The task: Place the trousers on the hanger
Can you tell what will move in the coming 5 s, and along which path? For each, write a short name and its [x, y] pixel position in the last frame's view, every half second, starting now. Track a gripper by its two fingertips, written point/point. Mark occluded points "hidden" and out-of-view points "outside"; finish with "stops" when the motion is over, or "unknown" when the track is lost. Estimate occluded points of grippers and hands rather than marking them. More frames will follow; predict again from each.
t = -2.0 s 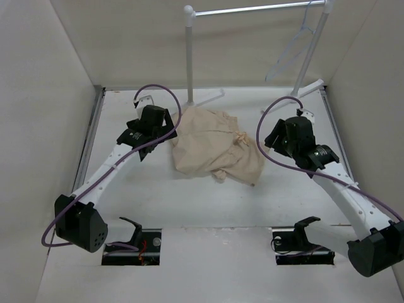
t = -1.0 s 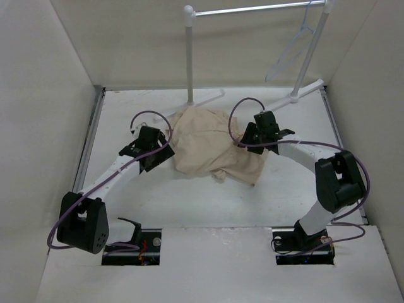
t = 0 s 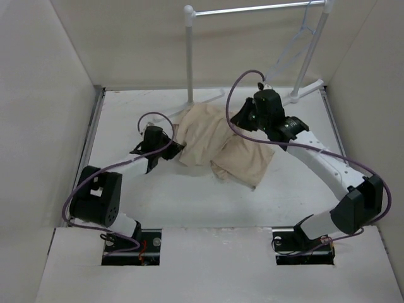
beige trousers: [221, 143] [246, 123] [263, 159] [254, 158] [212, 133] [206, 135] [211, 140] [207, 146] [201, 155] [203, 156] [199, 156]
robot's left gripper: [180, 147]/[181, 145] [112, 41]/[113, 37] [192, 169]/[208, 160] [219, 166]/[222, 165] [133, 88]/[134, 87] [130, 74]/[134, 71] [159, 140]/[171, 136] [172, 151]/[177, 150] [114, 149]/[115, 148] [123, 138]/[134, 130] [125, 175]/[135, 162]
robot's right gripper: [231, 119]/[231, 119] [270, 38]/[270, 38] [317, 103]/[317, 103] [299, 108]/[299, 108] [282, 98]/[282, 98] [291, 100]/[291, 100] [298, 116]/[298, 116] [295, 119]/[295, 119] [300, 141]/[300, 141] [304, 147]/[304, 147] [294, 155]/[294, 155]

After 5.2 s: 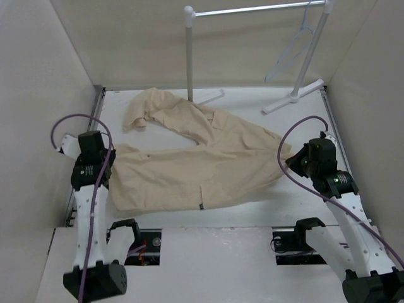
robot's left gripper: [107, 156]/[108, 155] [100, 145]/[101, 143] [121, 146]/[133, 137] [126, 134]/[131, 122] [129, 124]/[130, 115] [123, 113]/[124, 102] [126, 107]/[126, 106] [117, 81]/[118, 79] [107, 148]/[108, 141] [112, 117]/[119, 105] [116, 121]/[123, 108]
robot's right gripper: [288, 161]/[288, 161] [292, 166]/[292, 166] [312, 169]/[321, 178] [296, 152]/[296, 152] [272, 157]/[274, 158] [270, 158]/[272, 159] [269, 155]/[278, 158] [265, 149]/[275, 153] [273, 147]/[279, 150] [291, 139]/[300, 147] [297, 145]/[297, 145]

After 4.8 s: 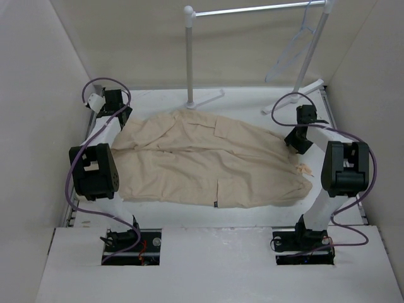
beige trousers: [199, 162] [199, 162] [199, 162] [200, 162] [202, 159] [211, 155] [210, 156] stops
robot's left gripper: [118, 125]/[125, 113] [114, 122]/[121, 109] [115, 127]/[123, 116] [118, 129]/[126, 119] [109, 122]/[117, 110] [124, 120]/[132, 111] [114, 111]/[115, 110] [108, 106]/[115, 98] [100, 141]/[106, 131] [108, 211]/[109, 197] [108, 202]/[108, 199]
robot's right gripper: [290, 146]/[298, 152] [312, 143]/[312, 143] [310, 129]/[318, 138] [294, 140]/[296, 142] [316, 132]/[316, 132] [317, 129]/[317, 129] [314, 133]/[314, 133] [313, 123]/[314, 125] [277, 119]/[282, 123] [255, 158]/[263, 162] [265, 160]/[274, 167]

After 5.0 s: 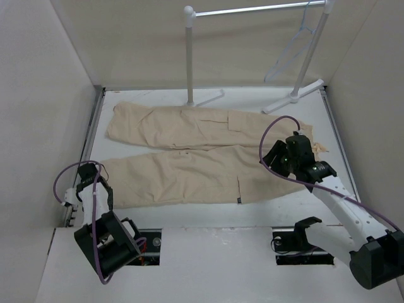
beige trousers: [207, 155] [210, 153] [210, 153] [212, 148] [213, 136] [211, 129] [210, 126] [210, 126] [210, 127] [209, 151] [208, 160]
robot's left gripper: [109, 207]/[109, 202] [111, 176]/[111, 174] [114, 179]/[114, 177] [93, 157]/[94, 156] [100, 111]/[100, 110] [107, 98]/[113, 86] [111, 142]/[117, 128] [116, 132]/[117, 127] [114, 137]/[114, 135] [102, 163]/[103, 161] [102, 164]/[111, 149]
robot's right gripper: [261, 161]/[271, 167] [305, 179]/[310, 186] [306, 187]/[306, 188] [302, 172]/[302, 172] [303, 124]/[303, 124] [294, 93]/[300, 102] [295, 129]/[301, 137] [294, 147]/[300, 157] [301, 143]/[301, 143] [317, 163]/[317, 163] [318, 154]/[324, 171]

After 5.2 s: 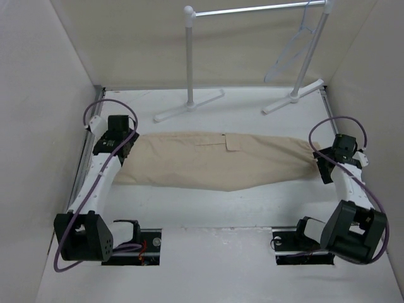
beige trousers: [208, 160] [208, 160] [231, 160] [245, 158] [225, 160] [211, 162] [207, 164] [194, 170] stops
robot's left gripper: [119, 152]/[129, 137] [137, 155]/[148, 143] [151, 150]/[163, 139] [142, 136]/[154, 123] [112, 146]/[120, 130] [165, 140]/[175, 132] [162, 155]/[171, 148] [155, 150]/[166, 142] [175, 152]/[184, 147] [181, 138]/[183, 136] [188, 141]/[191, 139]
robot's right gripper: [317, 159]/[323, 175] [313, 165]/[313, 166] [361, 121]/[361, 122] [275, 101]/[276, 102] [160, 141]/[176, 141] [237, 137]/[238, 137] [254, 183]/[254, 183] [242, 170]/[244, 171] [230, 186]/[237, 188] [264, 98]/[265, 98] [275, 56]/[280, 60]

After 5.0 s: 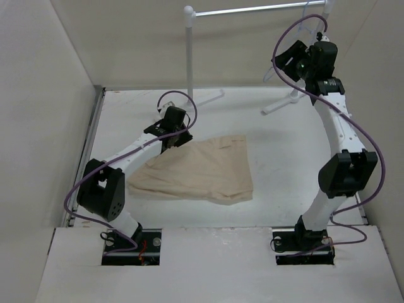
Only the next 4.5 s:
beige trousers: [194, 170] [194, 170] [194, 170] [194, 170] [194, 170] [194, 170] [194, 170] [194, 170] [194, 171] [208, 171]
light blue wire hanger: [293, 49] [294, 48] [285, 69] [262, 116] [259, 137] [256, 157] [254, 172] [249, 168] [247, 168] [227, 168]
robot's left gripper: [187, 139]/[190, 137] [191, 129]/[197, 126] [218, 77]/[229, 72] [257, 103]/[267, 102] [261, 113]/[264, 113] [251, 153]/[253, 153] [243, 166]/[245, 165] [236, 166]/[238, 165] [236, 168]/[237, 168] [219, 167]/[220, 166]
robot's right gripper: [273, 59]/[282, 66] [276, 51]/[276, 51] [275, 69]/[275, 69] [250, 128]/[250, 128] [251, 135]/[251, 135] [267, 158]/[268, 158] [252, 169]/[259, 173] [248, 166]/[255, 170] [244, 170]/[245, 171] [261, 154]/[261, 154]

